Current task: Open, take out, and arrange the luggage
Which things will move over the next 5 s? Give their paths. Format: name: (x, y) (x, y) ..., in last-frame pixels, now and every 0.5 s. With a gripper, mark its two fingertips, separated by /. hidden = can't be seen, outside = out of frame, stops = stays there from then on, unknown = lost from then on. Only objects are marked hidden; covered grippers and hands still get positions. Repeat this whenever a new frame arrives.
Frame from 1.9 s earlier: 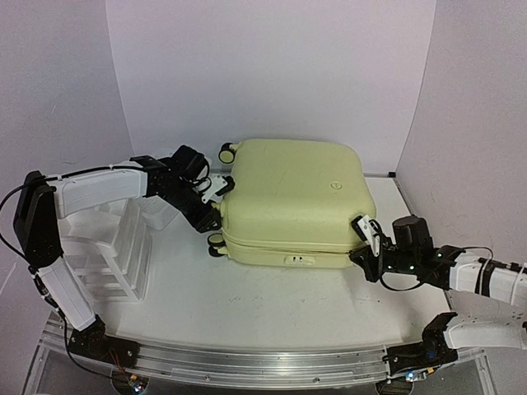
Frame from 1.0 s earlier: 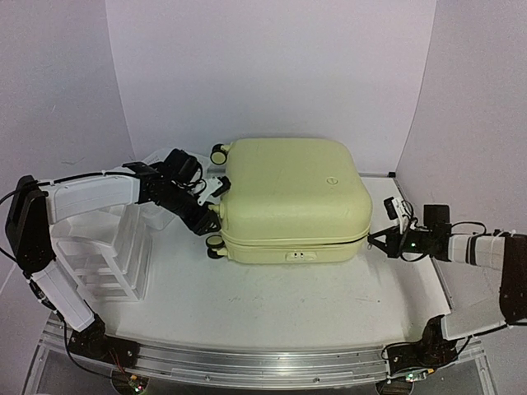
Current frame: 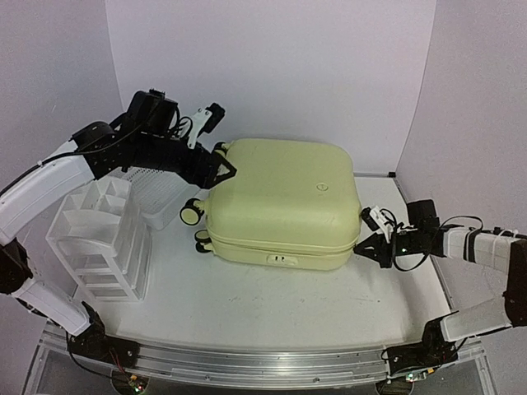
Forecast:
pale yellow suitcase: (280, 204) (277, 212) (276, 215) (276, 215) (276, 215) (276, 215) (276, 215) (277, 214) (279, 214) stops
robot's left gripper: (212, 160)/(233, 173) (314, 173)/(335, 195) (241, 172)/(273, 184) (169, 182)/(200, 159) (171, 209)/(192, 188) (181, 210)/(193, 196) (181, 210)/(191, 197) (180, 210)/(191, 197) (183, 205)/(195, 193) (186, 198)/(199, 186) (189, 188)/(202, 178)
robot's right gripper: (355, 249)/(355, 249) (337, 277)/(337, 277) (337, 277)/(337, 277) (338, 276)/(338, 276) (339, 276)/(339, 276) (341, 275)/(341, 275) (345, 273)/(345, 273) (356, 256)/(356, 256) (362, 225)/(362, 225) (368, 200)/(368, 200) (350, 186)/(350, 186)

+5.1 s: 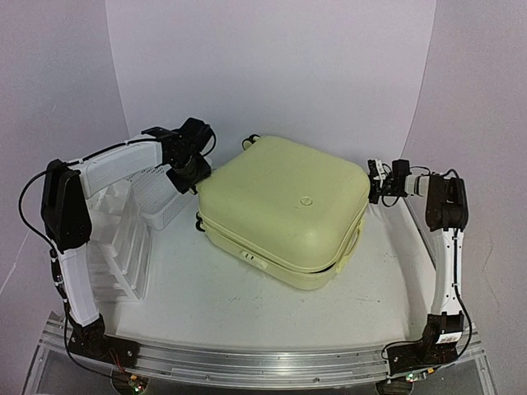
pale yellow suitcase: (282, 211) (287, 220) (287, 225) (288, 225) (288, 225) (288, 226) (289, 226) (290, 224) (294, 219) stops
robot's left gripper: (188, 187)/(202, 177) (191, 182)/(206, 173) (189, 179)/(204, 169) (191, 170)/(205, 158) (191, 170)/(204, 157) (191, 168)/(203, 154) (162, 153)/(193, 137) (212, 173)/(223, 214) (242, 155)/(250, 194) (195, 145)/(218, 162) (214, 179)/(228, 177)
robot's right gripper: (349, 186)/(349, 186) (370, 202)/(382, 191) (396, 174)/(423, 177) (295, 237)/(316, 193) (248, 271)/(242, 232) (255, 256)/(246, 220) (274, 230)/(271, 194) (283, 211)/(284, 174) (300, 210)/(303, 176) (314, 206)/(326, 173) (324, 236)/(342, 205)

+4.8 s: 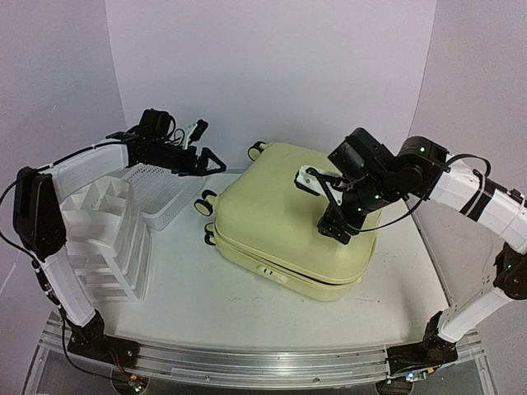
pale yellow suitcase: (293, 221) (293, 221) (295, 221) (300, 218) (304, 207) (306, 197) (306, 192) (306, 182) (316, 173) (331, 165) (344, 160)
black and white patterned garment: hidden hidden hidden (299, 223) (299, 223) (299, 223) (301, 220) (303, 215) (312, 210) (327, 203) (341, 198)
folded red garment: hidden hidden hidden (301, 235) (301, 235) (301, 235) (303, 232) (306, 227) (315, 220) (330, 213) (344, 206)
robot's left gripper: (207, 169)/(225, 168) (216, 202)/(224, 200) (213, 207)/(217, 206) (218, 159)/(224, 155) (230, 113)/(236, 104) (235, 101)/(240, 91) (235, 96)/(241, 87) (178, 129)/(202, 123) (212, 194)/(238, 194) (264, 220)/(282, 219) (290, 211)/(300, 210)
robot's right gripper: (321, 230)/(338, 199) (333, 234)/(351, 203) (358, 228)/(388, 205) (408, 207)/(439, 215) (395, 228)/(418, 238) (381, 176)/(400, 176) (392, 153)/(393, 153) (385, 130)/(386, 130) (388, 126)/(389, 126) (390, 120)/(390, 121) (403, 117)/(404, 118)

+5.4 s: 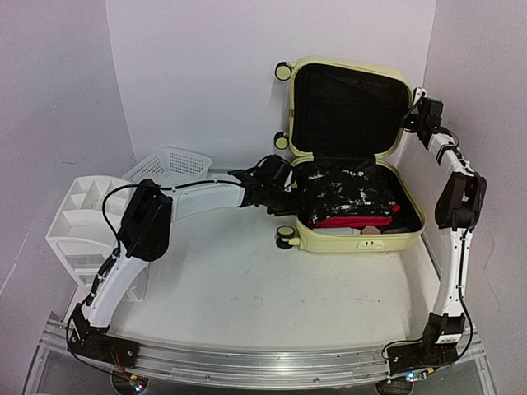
white perforated basket: (166, 187) (166, 187) (166, 187) (166, 187) (166, 187) (166, 187) (166, 187) (167, 187) (176, 191) (195, 201) (209, 212)
robot's left gripper: (296, 212)/(309, 211) (286, 196)/(311, 201) (266, 185)/(292, 189) (285, 211)/(311, 215) (290, 221)/(306, 223) (294, 225)/(305, 226) (271, 210)/(297, 216) (185, 175)/(207, 182) (199, 192)/(207, 198) (209, 225)/(212, 230) (224, 239)/(225, 243)
robot's right gripper: (405, 116)/(407, 116) (410, 119)/(433, 126) (412, 106)/(434, 116) (407, 108)/(428, 120) (403, 121)/(425, 129) (406, 119)/(429, 126) (408, 131)/(434, 138) (381, 160)/(403, 172) (384, 183)/(406, 194) (384, 189)/(407, 202) (343, 199)/(363, 198)

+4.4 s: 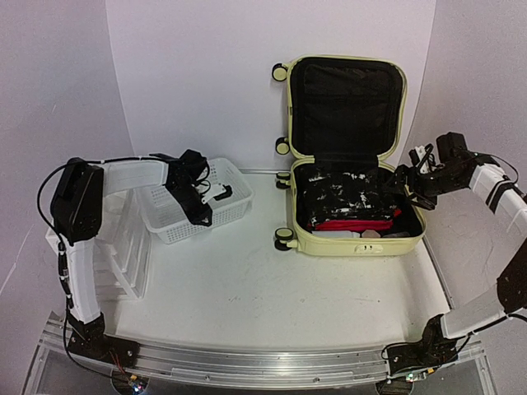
white perforated basket: (194, 200) (207, 211) (220, 221) stops
robot's left gripper: (208, 221)/(210, 225) (222, 237)/(223, 241) (228, 249)/(229, 254) (219, 232)/(225, 253) (217, 195)/(235, 210) (199, 187)/(227, 191) (207, 199)/(236, 189) (254, 197)/(274, 173) (293, 190)/(306, 165) (308, 196)/(319, 174) (315, 194)/(325, 178)
robot's right gripper: (385, 188)/(407, 200) (347, 200)/(369, 201) (321, 212)/(338, 201) (308, 218)/(326, 201) (312, 218)/(329, 199) (315, 211)/(319, 207) (319, 202)/(321, 200) (324, 196)/(326, 196) (330, 190)/(333, 190) (331, 193)/(334, 192) (334, 199)/(336, 199)

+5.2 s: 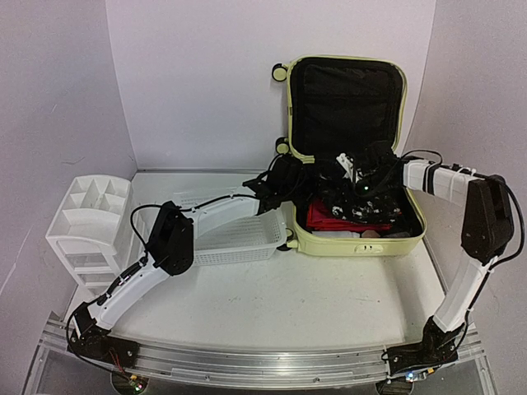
black and white patterned garment: (357, 198) (357, 198) (332, 198) (268, 199) (255, 207) (248, 212) (240, 216) (233, 220) (231, 223) stops
robot's left gripper: (316, 193)/(323, 183) (320, 187)/(322, 186) (310, 171)/(311, 169) (229, 183)/(231, 182) (216, 191)/(217, 190) (206, 200)/(208, 199) (199, 210)/(202, 209) (195, 221)/(197, 221) (186, 222)/(197, 224) (206, 215)/(211, 215) (196, 249)/(201, 250)
robot's right gripper: (334, 203)/(336, 202) (334, 202)/(344, 199) (360, 175)/(384, 173) (357, 184)/(379, 182) (349, 190)/(371, 187) (348, 192)/(369, 188) (348, 193)/(370, 188) (347, 195)/(369, 190) (347, 198)/(369, 192) (347, 203)/(369, 196) (346, 206)/(368, 199)

